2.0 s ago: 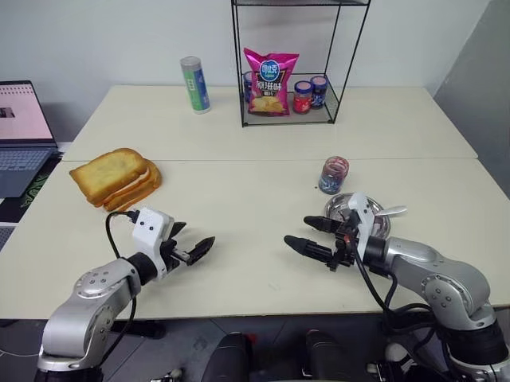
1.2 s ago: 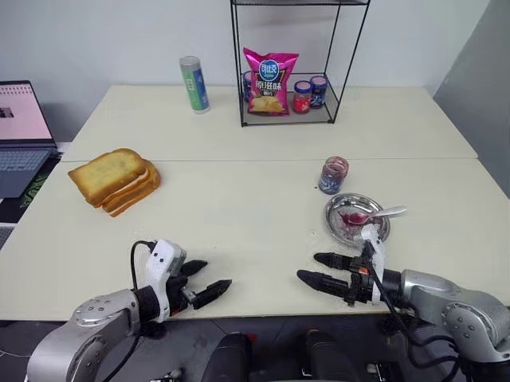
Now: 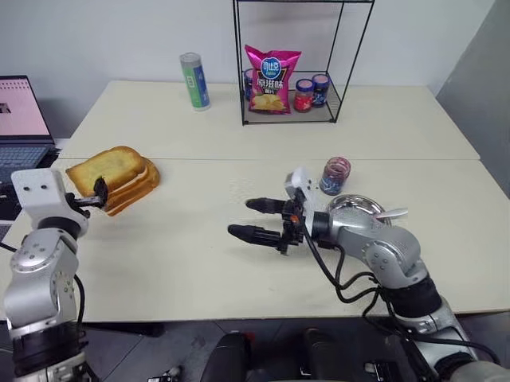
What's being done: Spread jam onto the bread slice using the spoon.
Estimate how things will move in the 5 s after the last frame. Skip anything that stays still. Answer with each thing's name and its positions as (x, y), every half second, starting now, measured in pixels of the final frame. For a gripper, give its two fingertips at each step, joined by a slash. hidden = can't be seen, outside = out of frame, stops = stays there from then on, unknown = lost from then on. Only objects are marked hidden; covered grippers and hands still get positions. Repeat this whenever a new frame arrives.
toasted bread slice: (108, 174) (108, 174) (106, 173) (115, 165) (144, 148) (194, 189) (199, 188) (199, 188) (200, 188) (207, 190) (229, 206)
left gripper: (101, 178)/(70, 194) (97, 192)/(69, 208) (100, 189)/(80, 197) (111, 175)/(102, 180) (142, 142)/(135, 151) (223, 171)/(215, 176) (179, 197)/(165, 197) (196, 196)/(169, 199) (206, 193)/(182, 197) (206, 199)/(194, 202) (224, 214)/(213, 213)
right gripper: (227, 228)/(245, 203) (229, 215)/(247, 192) (231, 211)/(250, 190) (235, 209)/(255, 188) (242, 203)/(262, 183) (277, 206)/(296, 186) (271, 206)/(291, 186) (270, 206)/(290, 186) (272, 204)/(293, 185) (276, 204)/(296, 185) (287, 211)/(306, 189)

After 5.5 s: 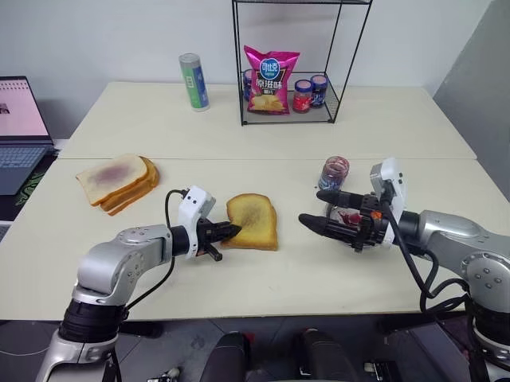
metal spoon: (376, 214) (376, 214) (376, 214) (376, 214) (376, 214) (376, 214) (376, 214) (376, 214) (375, 213) (377, 198) (378, 151)
left gripper: (241, 228)/(232, 224) (230, 232)/(215, 222) (232, 234)/(213, 214) (267, 225)/(254, 193) (298, 226)/(287, 187) (302, 224)/(289, 186) (302, 222)/(288, 185) (301, 221)/(286, 185) (298, 219)/(284, 184) (296, 213)/(281, 179) (293, 194)/(273, 164)
right gripper: (299, 217)/(316, 193) (292, 226)/(310, 202) (309, 229)/(328, 211) (364, 225)/(387, 221) (396, 205)/(402, 218) (393, 191)/(398, 211) (386, 186)/(390, 212) (387, 187)/(390, 211) (392, 192)/(391, 207) (397, 177)/(397, 190) (403, 122)/(403, 137)

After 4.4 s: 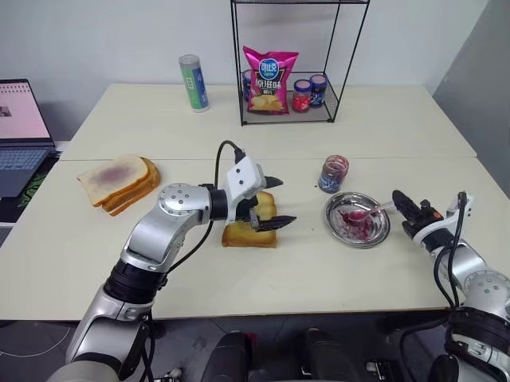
metal spoon: (375, 210) (382, 152) (361, 146) (351, 148) (343, 158) (341, 161) (344, 153) (348, 152) (351, 151) (355, 147) (359, 144)
left gripper: (296, 217)/(283, 182) (292, 197)/(272, 166) (300, 185)/(277, 156) (303, 181)/(279, 153) (304, 181)/(280, 153) (304, 181)/(280, 153) (304, 181)/(280, 152) (305, 180)/(281, 151) (305, 180)/(282, 151) (308, 182)/(285, 151) (310, 182)/(288, 152)
right gripper: (394, 191)/(394, 203) (409, 123)/(409, 138) (380, 115)/(381, 129) (360, 117)/(363, 131) (342, 133)/(348, 146) (342, 137)/(348, 150) (357, 126)/(359, 140) (362, 126)/(364, 139) (367, 125)/(368, 139) (374, 121)/(374, 135) (381, 119)/(381, 133)

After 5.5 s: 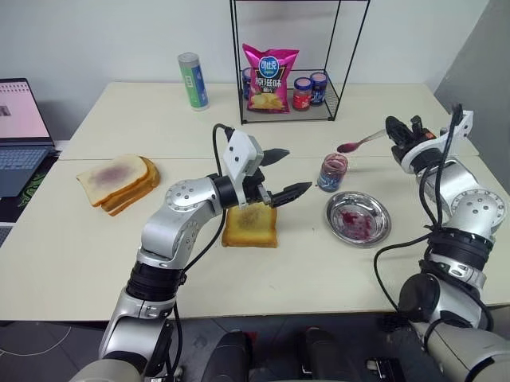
metal spoon: (364, 141) (347, 132) (289, 161) (262, 185) (253, 193) (254, 198) (265, 186) (257, 186) (261, 197) (270, 198) (265, 195)
left gripper: (312, 183)/(290, 152) (298, 176)/(275, 145) (249, 212)/(224, 185) (230, 240)/(202, 219) (227, 244)/(199, 224) (226, 244)/(198, 223) (225, 242)/(198, 220) (223, 238)/(197, 216) stops
right gripper: (388, 117)/(387, 131) (373, 109)/(371, 124) (304, 130)/(307, 145) (263, 156)/(270, 170) (249, 167)/(257, 181) (249, 173)/(258, 185) (262, 161)/(269, 174) (265, 158)/(269, 171) (268, 170)/(273, 183) (277, 173)/(282, 185) (275, 168)/(280, 181)

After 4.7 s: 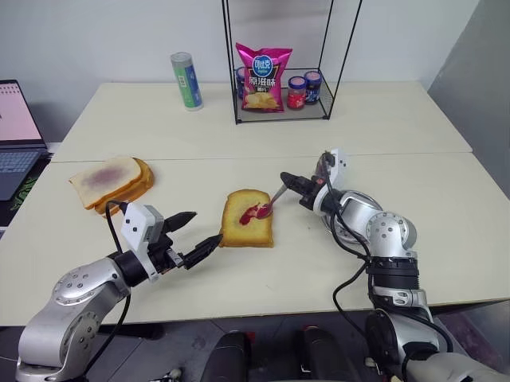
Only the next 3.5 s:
metal spoon: (273, 199) (262, 201) (265, 195) (277, 176) (328, 181) (376, 203) (375, 207) (367, 213)
left gripper: (222, 235)/(197, 213) (222, 235)/(197, 213) (226, 234)/(201, 210) (231, 233)/(207, 206) (268, 238)/(252, 203) (309, 249)/(301, 208) (310, 245)/(302, 205) (311, 240)/(302, 201)
right gripper: (281, 174)/(286, 185) (271, 176)/(275, 188) (276, 170)/(281, 183) (293, 147)/(297, 162) (349, 153)/(351, 168) (397, 182)/(397, 195) (400, 186)/(400, 200) (406, 181)/(410, 207)

